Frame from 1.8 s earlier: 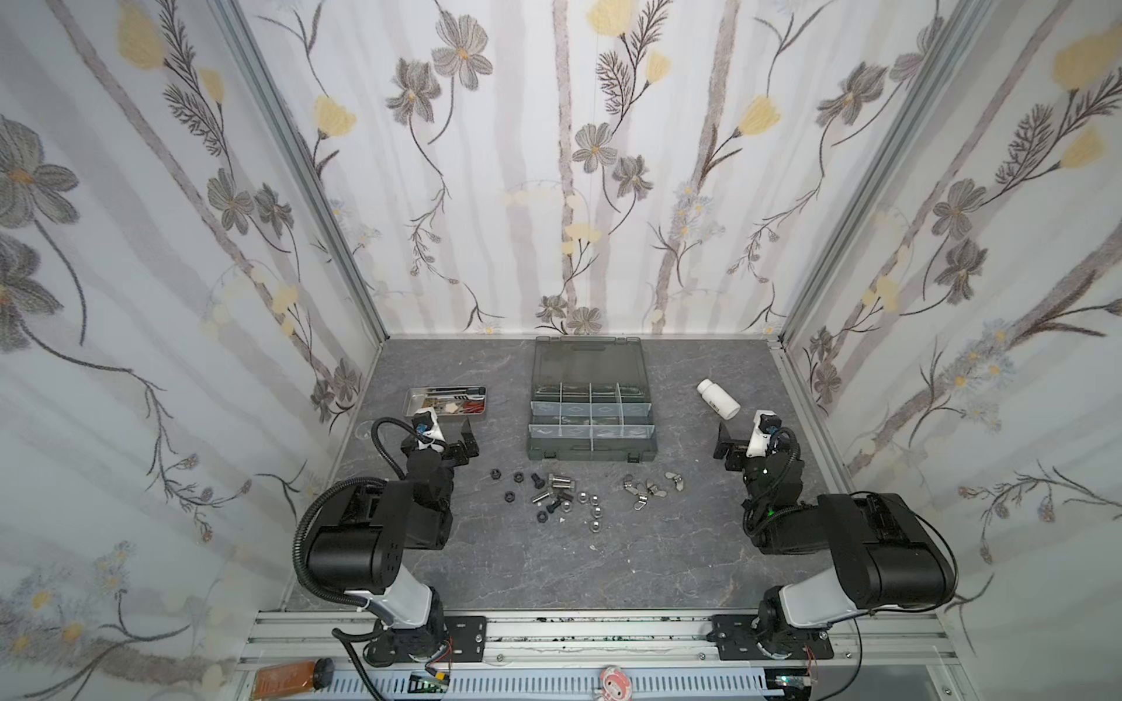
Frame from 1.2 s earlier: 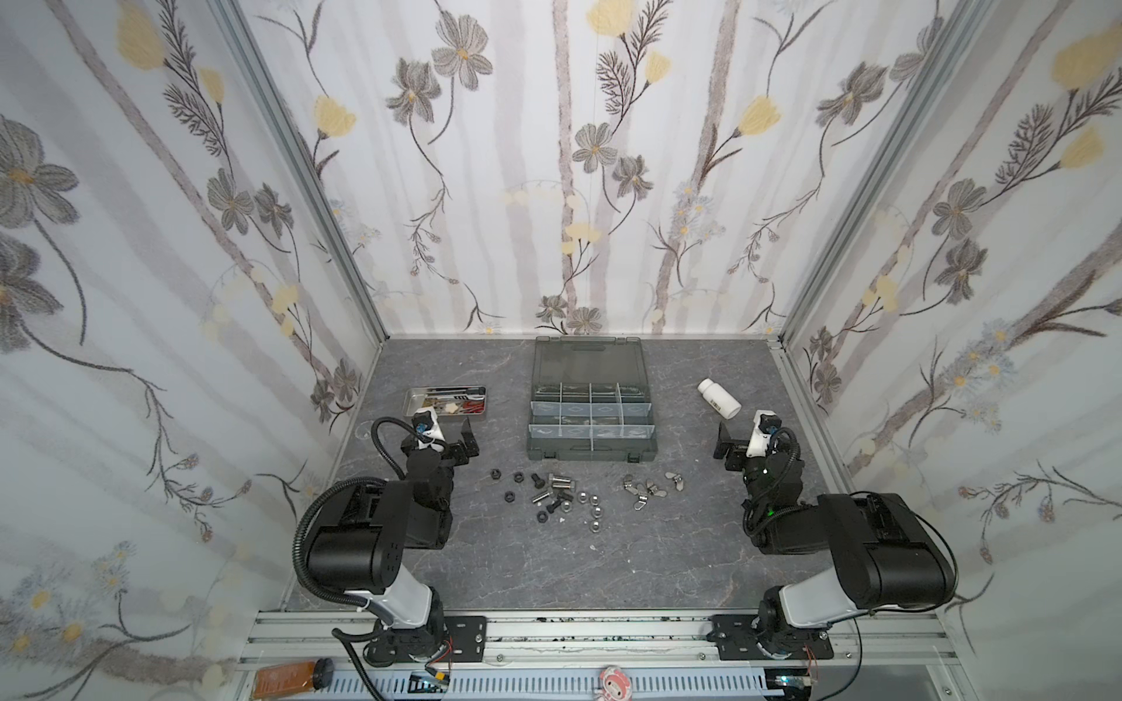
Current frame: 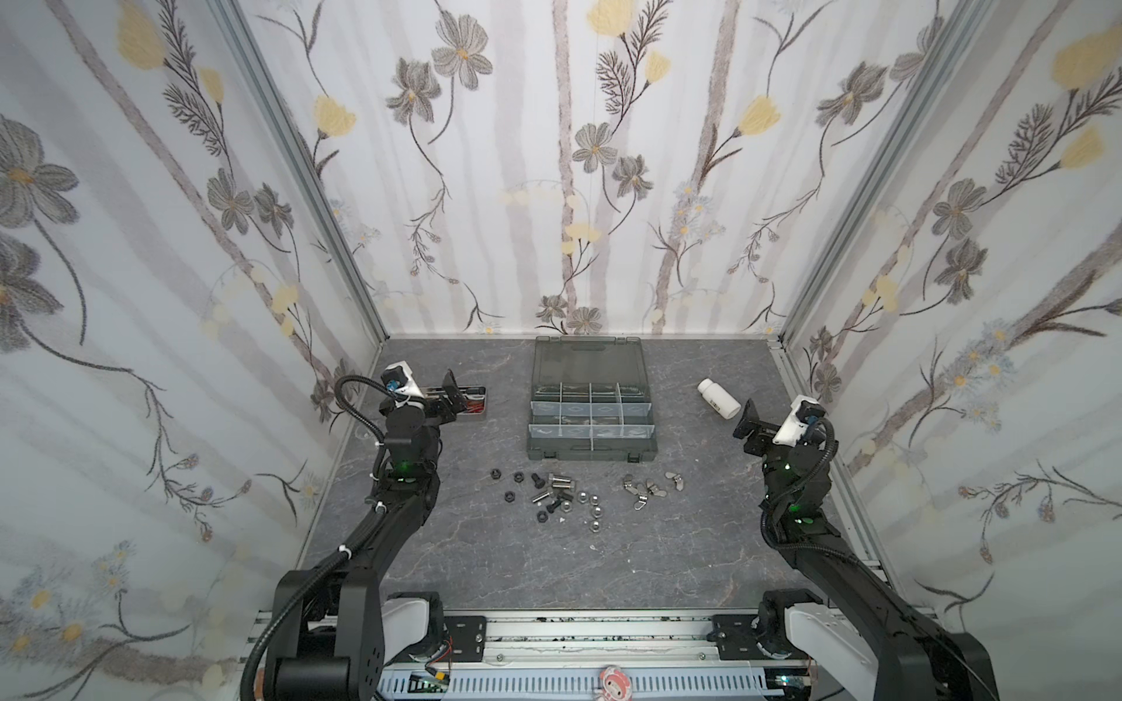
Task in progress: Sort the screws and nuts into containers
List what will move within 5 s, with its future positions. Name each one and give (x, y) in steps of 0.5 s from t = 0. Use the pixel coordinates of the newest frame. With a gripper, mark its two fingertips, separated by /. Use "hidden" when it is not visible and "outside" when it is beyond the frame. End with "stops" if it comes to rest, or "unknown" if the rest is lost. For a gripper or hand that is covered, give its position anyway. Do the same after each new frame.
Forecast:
left gripper: (451, 370)/(417, 375) (493, 394)/(475, 400) (529, 416)/(522, 424) (533, 426)/(524, 437) (535, 427)/(523, 439) (534, 426)/(521, 438) stops
right gripper: (749, 400)/(778, 407) (715, 416)/(735, 430) (685, 435)/(694, 455) (670, 460)/(677, 478) (669, 469)/(675, 486) (670, 474)/(675, 488) (667, 478)/(671, 489) (665, 480)/(668, 489) (664, 481)/(665, 488) (664, 478)/(666, 485) (663, 463)/(665, 470)

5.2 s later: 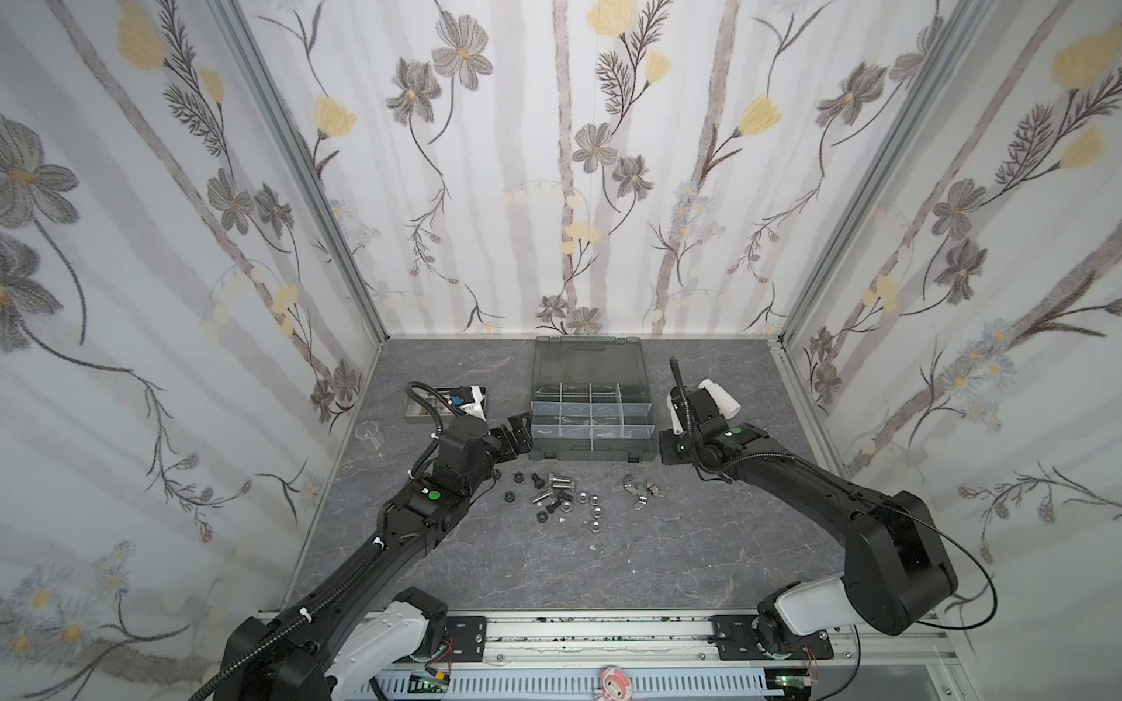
left gripper: (529, 415)/(515, 428) (533, 410)/(524, 422) (544, 411)/(540, 426) (554, 414)/(552, 430) (556, 410)/(555, 428) (558, 412)/(557, 432) (559, 431)/(558, 453) (561, 448)/(560, 470) (564, 464)/(562, 486) (566, 474)/(563, 497) (566, 475)/(563, 498)
right gripper: (663, 454)/(664, 461) (650, 426)/(652, 433) (642, 412)/(643, 419) (632, 409)/(634, 417) (630, 404)/(633, 415) (637, 405)/(641, 420) (652, 431)/(658, 449) (655, 454)/(663, 472) (652, 473)/(659, 490) (649, 485)/(656, 501) (645, 487)/(651, 501)

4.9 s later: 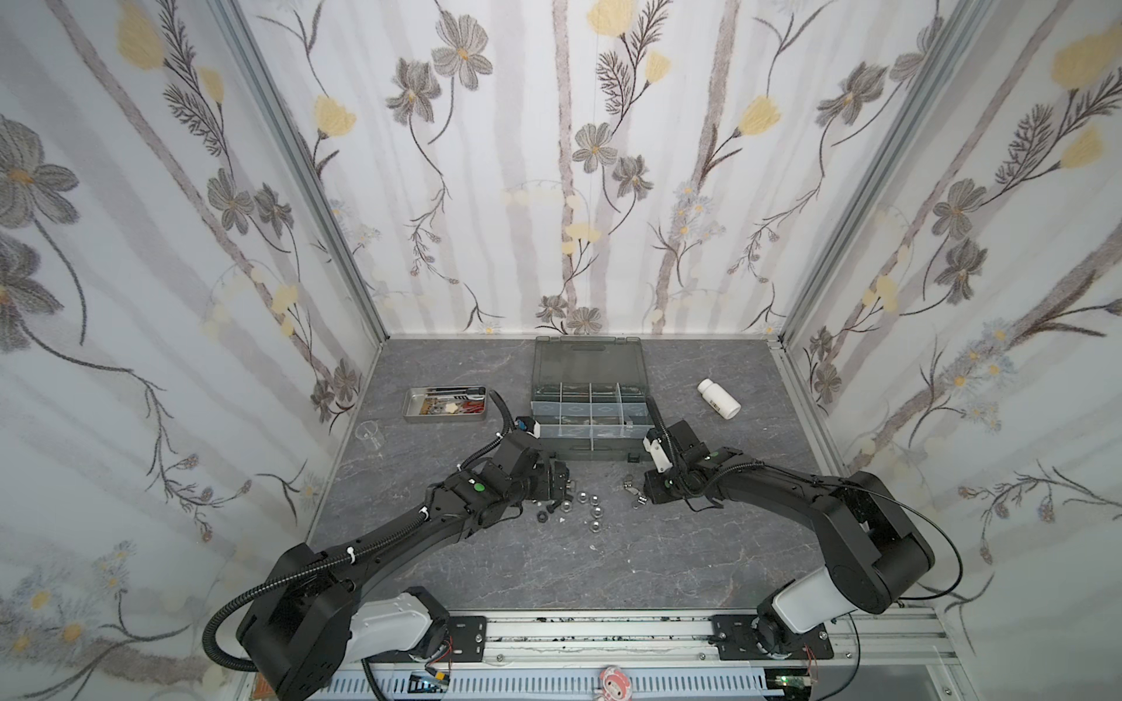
left gripper: (566, 475)/(563, 498) (566, 475)/(563, 497) (566, 473)/(563, 496) (566, 470)/(563, 493) (565, 463)/(561, 486) (563, 461)/(561, 484) (568, 462)/(567, 485) (573, 467)/(569, 488) (586, 467)/(582, 488) (609, 473)/(602, 494) (635, 486)/(626, 503)
right gripper: (645, 485)/(652, 501) (645, 491)/(649, 501) (647, 494)/(649, 501) (649, 484)/(650, 491) (649, 459)/(650, 466) (644, 434)/(646, 441) (635, 418)/(637, 425) (630, 413)/(633, 421) (636, 406)/(641, 421) (668, 413)/(677, 433) (690, 427)/(701, 452)

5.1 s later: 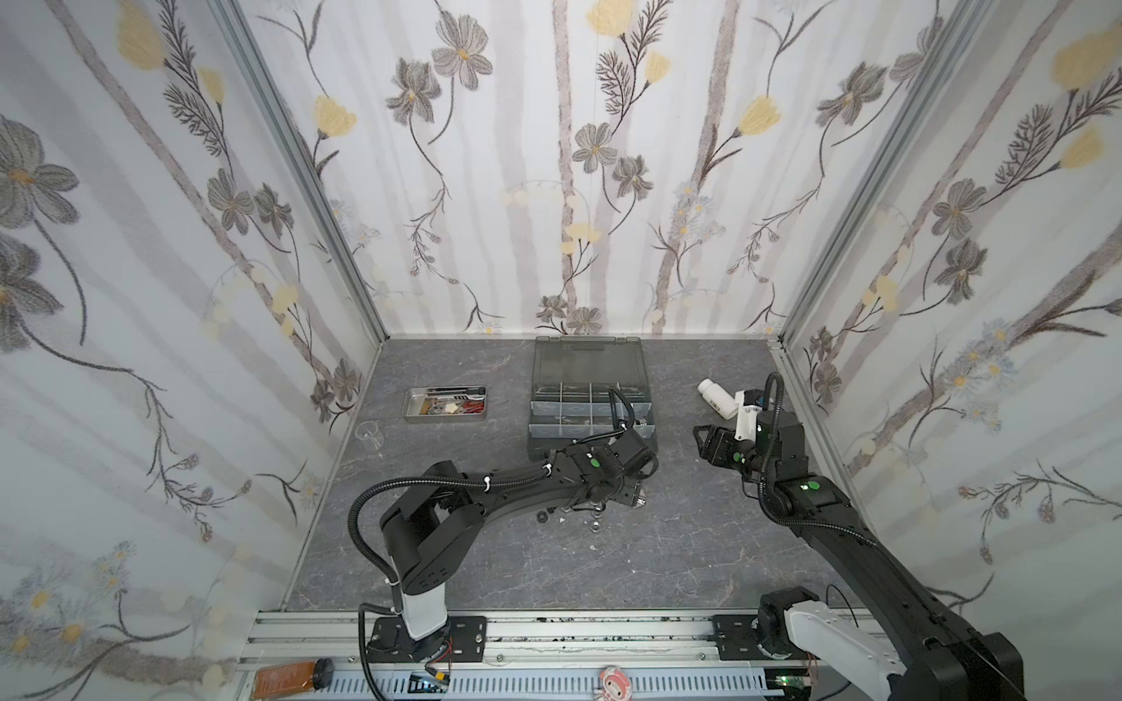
left gripper: (640, 489)/(631, 505) (654, 498)/(643, 508) (659, 501)/(647, 512) (657, 503)/(645, 512) (655, 504)/(647, 510) (655, 504)/(650, 509) (659, 496)/(653, 501) (647, 478)/(642, 484) (644, 443)/(639, 448) (642, 416)/(637, 422) (640, 408)/(635, 412)
right gripper: (694, 429)/(705, 456) (715, 431)/(721, 461) (717, 429)/(722, 459) (717, 429)/(722, 459) (717, 429)/(722, 459) (717, 429)/(722, 459) (718, 430)/(722, 459) (713, 431)/(719, 461) (708, 430)/(715, 460) stops

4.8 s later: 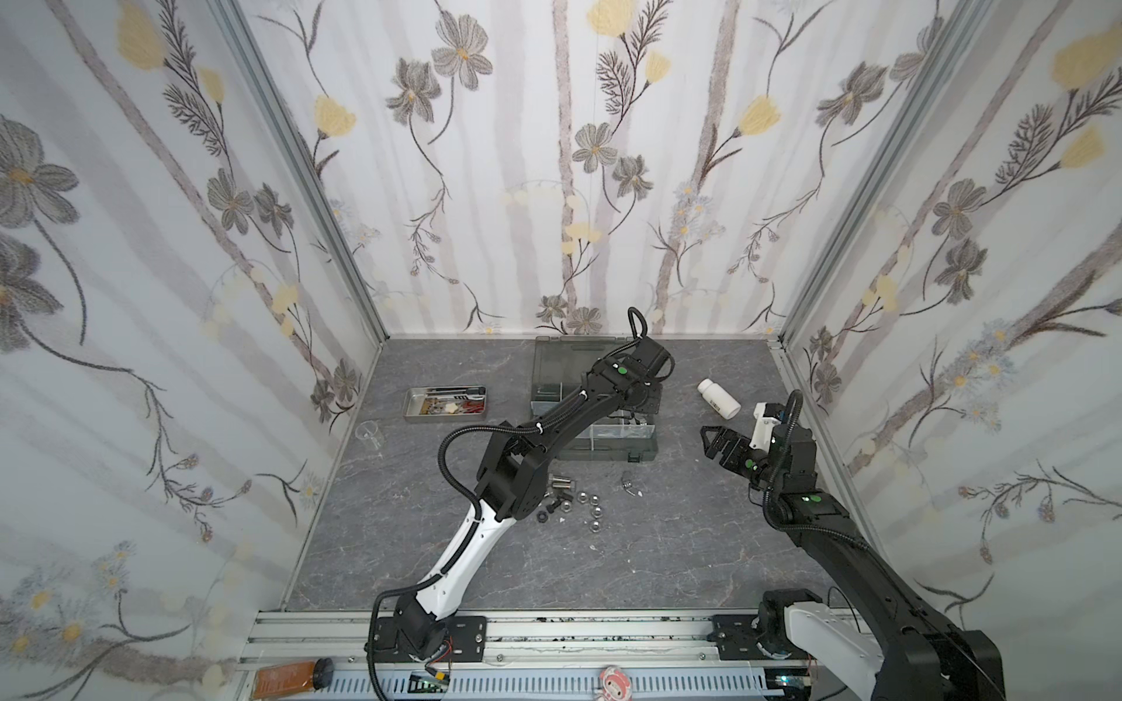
left gripper: (640, 405)/(635, 410) (641, 412)/(635, 416) (645, 414)/(633, 419) (650, 426)/(638, 433) (647, 447)/(634, 454) (644, 468)/(629, 474) (642, 485)/(626, 491) (642, 485)/(626, 491) (641, 486)/(626, 491) stops

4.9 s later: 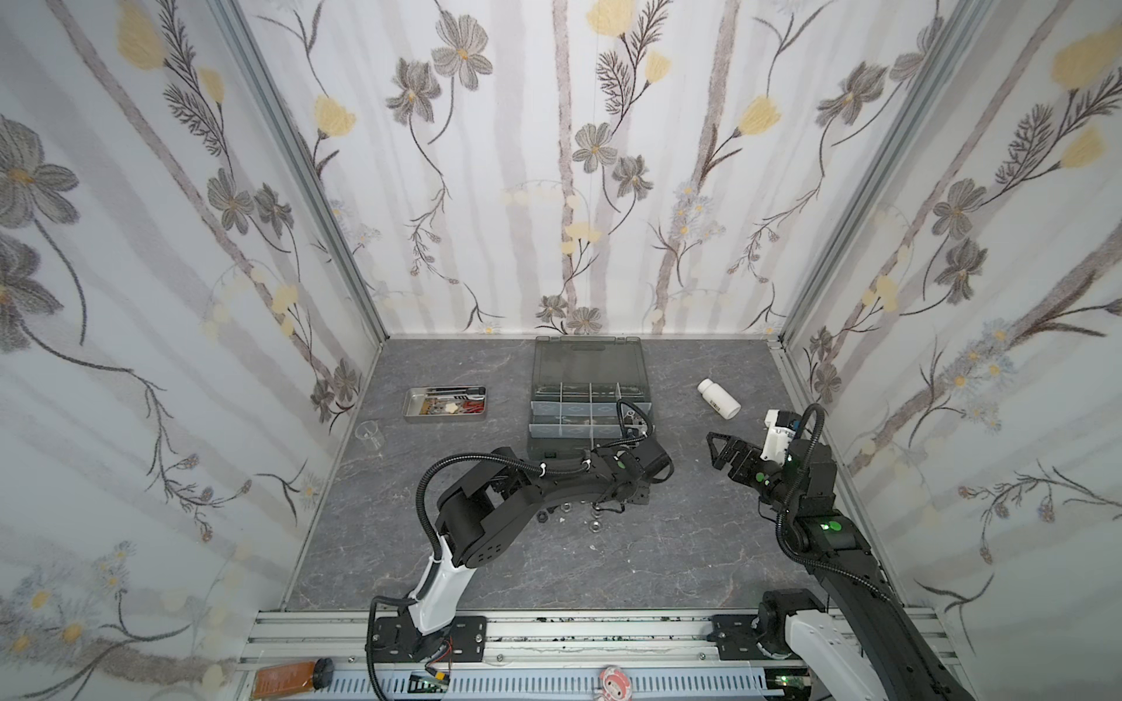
left gripper: (638, 494)/(633, 498) (642, 485)/(637, 488) (645, 475)/(640, 479) (640, 445)/(635, 449) (637, 418)/(631, 422) (636, 416)/(630, 420) (640, 405)/(629, 410) (645, 389)/(628, 396) (583, 397)/(576, 420) (544, 413)/(538, 434) (513, 425)/(507, 444)
right gripper: (710, 435)/(717, 466) (710, 434)/(717, 466) (710, 433)/(717, 466) (709, 432)/(717, 465) (705, 435)/(713, 467) (702, 436)/(709, 468) (693, 436)/(701, 468) (682, 435)/(692, 468) (616, 460)/(633, 488) (596, 476)/(612, 501) (578, 491)/(592, 512)

